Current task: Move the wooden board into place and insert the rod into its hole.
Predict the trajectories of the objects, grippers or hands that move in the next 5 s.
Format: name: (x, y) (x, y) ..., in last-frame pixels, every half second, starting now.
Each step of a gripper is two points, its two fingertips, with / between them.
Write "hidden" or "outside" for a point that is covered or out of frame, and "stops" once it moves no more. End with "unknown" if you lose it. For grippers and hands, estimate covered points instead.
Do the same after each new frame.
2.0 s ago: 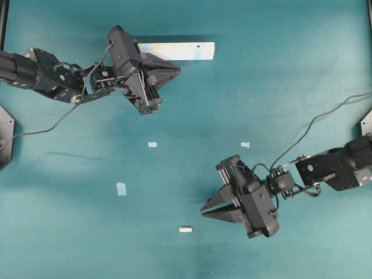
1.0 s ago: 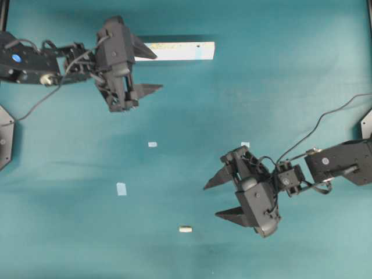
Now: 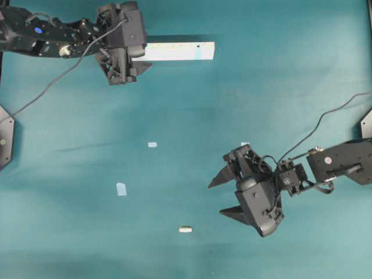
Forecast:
white wooden board: (162, 51) (162, 51) (162, 51) (165, 51) (169, 50) (182, 80) (193, 119) (198, 134) (198, 136) stops
robot's left gripper: (144, 31)/(150, 67) (145, 29)/(151, 64) (145, 32)/(151, 67) (153, 51)/(154, 61) (155, 48)/(157, 58) (171, 79)/(173, 90) (178, 121)/(179, 132) (185, 133)/(186, 144) (183, 134)/(184, 144) (183, 126)/(185, 151) (175, 123)/(177, 149)
robot's right gripper: (221, 220)/(207, 187) (222, 220)/(208, 187) (222, 220)/(208, 187) (223, 219)/(209, 186) (222, 219)/(208, 186) (222, 219)/(208, 186) (222, 218)/(208, 186) (222, 219)/(208, 186) (222, 219)/(208, 186) (222, 218)/(208, 186) (211, 222)/(201, 187)

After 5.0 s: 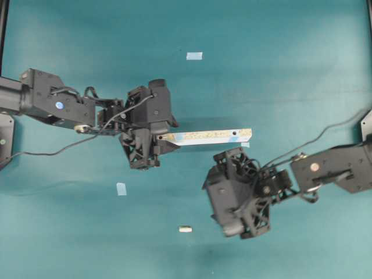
robot's left gripper: (175, 123)/(177, 149) (169, 123)/(171, 149) (168, 124)/(169, 149) (168, 124)/(169, 149) stops
robot's right gripper: (211, 222)/(201, 187) (186, 235)/(185, 199) (168, 235)/(169, 206) (169, 244)/(170, 215) (170, 240)/(170, 219) (170, 239)/(171, 219) (171, 234)/(171, 223) (171, 233)/(172, 228) (169, 230)/(169, 225) (148, 228)/(148, 223) (145, 230)/(144, 225)

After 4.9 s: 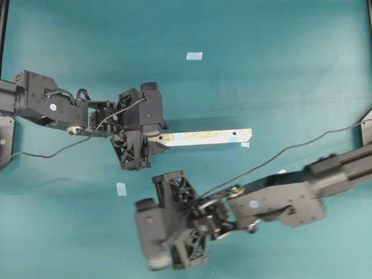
short wooden rod: hidden (167, 189) (171, 165) (194, 148) (218, 131) (234, 124) (234, 127) (230, 129) (228, 130) (230, 131) (234, 131)
robot's left gripper: (165, 124)/(166, 150) (164, 125)/(166, 150) (164, 125)/(166, 150) (164, 125)/(166, 150) (163, 126)/(165, 151) (165, 128)/(166, 149) (164, 134)/(165, 145) stops
robot's right gripper: (139, 232)/(139, 227) (159, 196)/(158, 191) (171, 170)/(169, 165) (196, 148)/(195, 143) (220, 134)/(219, 130) (237, 127)/(236, 123) (237, 130)/(236, 125) (229, 132)/(229, 128) (230, 132)/(230, 128) (232, 133)/(231, 129) (237, 132)/(236, 128)

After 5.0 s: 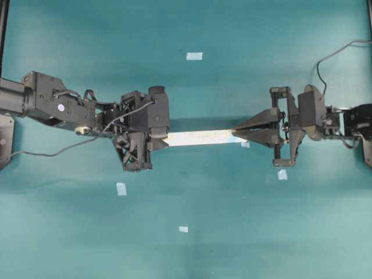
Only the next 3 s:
robot's left gripper: (163, 134)/(164, 145) (162, 134)/(162, 145) (162, 134)/(163, 145) (162, 134)/(162, 145) (161, 134)/(162, 145) (159, 124)/(161, 157) (151, 120)/(153, 156)
robot's right gripper: (237, 132)/(236, 128) (236, 134)/(236, 130) (239, 134)/(239, 130) (236, 140)/(236, 128) (232, 145)/(232, 117) (234, 144)/(235, 115) (240, 144)/(240, 115)

